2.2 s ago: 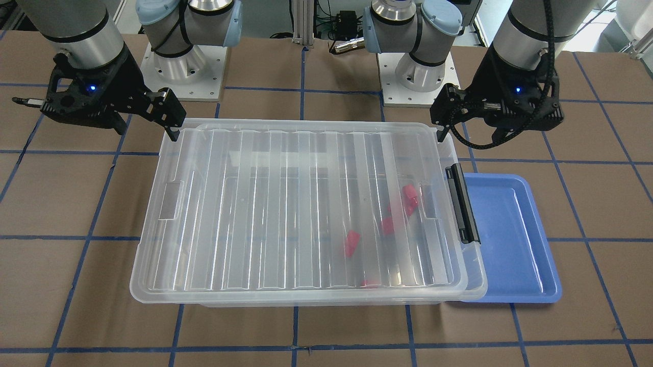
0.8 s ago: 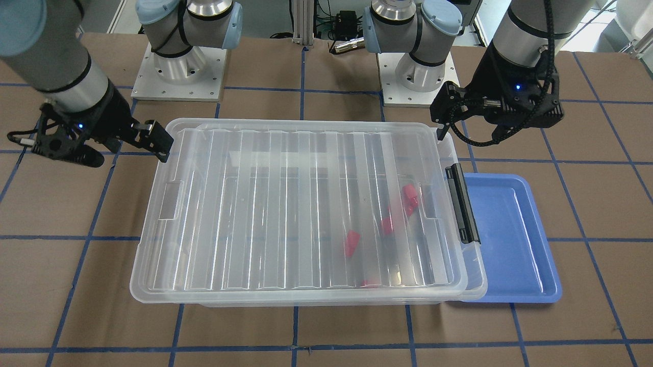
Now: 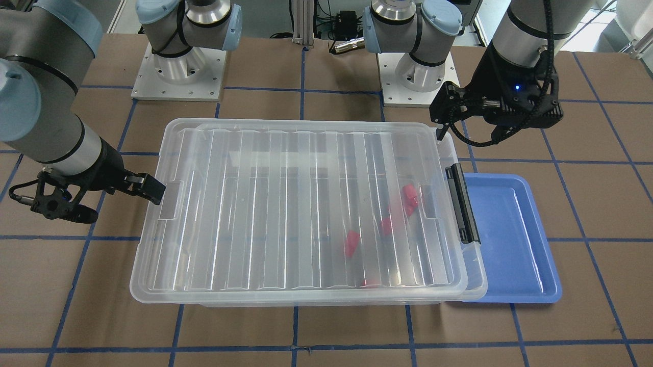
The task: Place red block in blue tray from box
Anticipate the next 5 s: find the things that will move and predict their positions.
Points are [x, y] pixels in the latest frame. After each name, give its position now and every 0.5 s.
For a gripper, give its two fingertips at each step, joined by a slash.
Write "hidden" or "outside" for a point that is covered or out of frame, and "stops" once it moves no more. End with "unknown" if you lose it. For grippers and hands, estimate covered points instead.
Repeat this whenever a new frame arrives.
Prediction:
clear plastic box lid: [301, 210] [300, 210] [299, 210] [289, 210] [270, 210] [250, 210] [233, 210] [221, 210] [209, 210] stops
robot's left gripper: [491, 141]/[440, 137] [490, 141]/[440, 137] [490, 141]/[440, 137] [489, 141]/[440, 138] [489, 141]/[439, 138] [490, 141]/[440, 137] [490, 142]/[440, 139] [489, 143]/[439, 140] [488, 144]/[438, 141] [468, 152]/[420, 147] [447, 181]/[404, 176]
robot's right gripper: [158, 199]/[116, 189] [159, 201]/[117, 193] [159, 202]/[117, 196] [149, 202]/[104, 198] [133, 209]/[86, 205] [109, 210]/[61, 206] [85, 212]/[38, 205] [69, 211]/[21, 205] [60, 213]/[12, 206] stops

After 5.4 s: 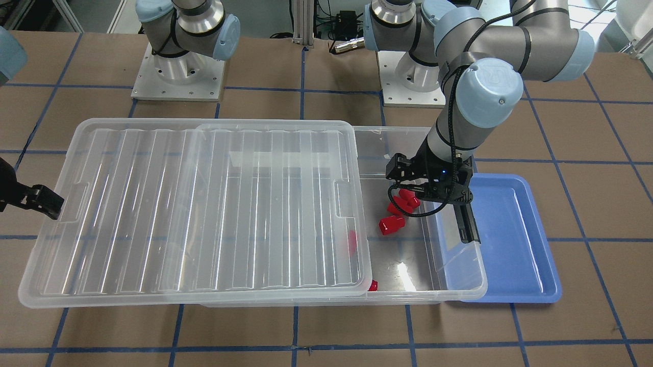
red block: [391, 224] [391, 224] [391, 224] [391, 224] [390, 225] [389, 226] [390, 226] [398, 225] [405, 223] [426, 223] [468, 224]
robot's left gripper: [437, 190]/[397, 185] [431, 199]/[392, 194] [419, 211]/[383, 204] [413, 216]/[379, 204] [412, 223]/[378, 208] [410, 229]/[378, 214] [405, 229]/[382, 218] [400, 230]/[388, 224] [408, 229]/[394, 223] [426, 212]/[411, 208] [484, 197]/[468, 196]
robot's right gripper: [55, 214]/[5, 206] [51, 215]/[1, 207] [46, 211]/outside [35, 183]/outside [58, 168]/outside [68, 169]/[11, 163] [74, 165]/[16, 160] [90, 167]/[35, 164] [99, 167]/[46, 164] [102, 166]/[51, 164] [103, 166]/[52, 164]

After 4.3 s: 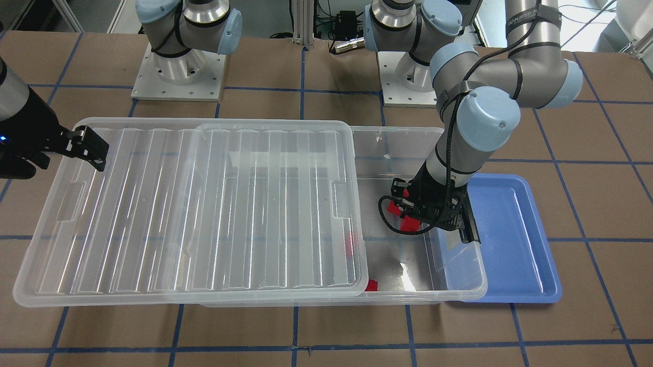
clear plastic box lid: [199, 210] [199, 210] [199, 210] [199, 210] [199, 210] [199, 210] [199, 210] [199, 210] [200, 210] [206, 210] [216, 210]
red block: [410, 222] [452, 223] [494, 224] [522, 226] [503, 227] stops
robot's left gripper: [418, 220]/[403, 215] [454, 199]/[437, 197] [525, 202]/[510, 201] [525, 220]/[513, 220] [519, 220]/[504, 220] [540, 218]/[505, 216] [530, 189]/[487, 188] [488, 155]/[437, 150] [482, 140]/[431, 134] [482, 136]/[430, 130] [482, 133]/[430, 128]
robot's right gripper: [101, 166]/[49, 164] [103, 166]/[52, 164] [103, 167]/[51, 164] [98, 168]/[46, 165] [82, 180]/[31, 175] [48, 186]/outside [20, 200]/outside [30, 201]/outside [42, 197]/outside [51, 195]/[1, 195] [65, 197]/[17, 196]

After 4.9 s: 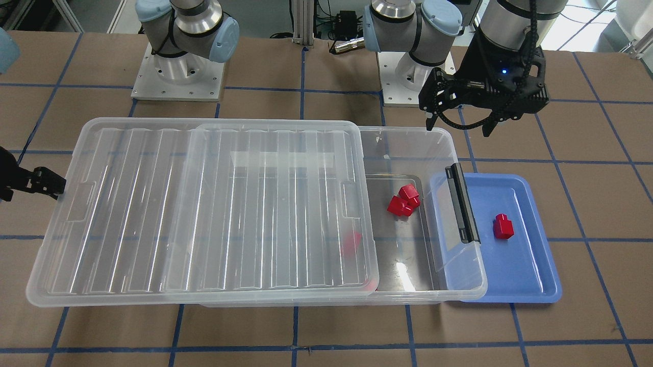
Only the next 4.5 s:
clear plastic box lid: [210, 210] [232, 210] [253, 210] [273, 210] [291, 210] [305, 210] stops
robot's right gripper: [60, 196]/[12, 196] [75, 198]/[29, 195] [99, 201]/[54, 197] [124, 202]/[79, 197] [145, 203]/[101, 197] [147, 205]/[103, 198] [137, 181]/[88, 174] [158, 141]/[111, 135] [169, 134]/[121, 128] [169, 132]/[122, 125]

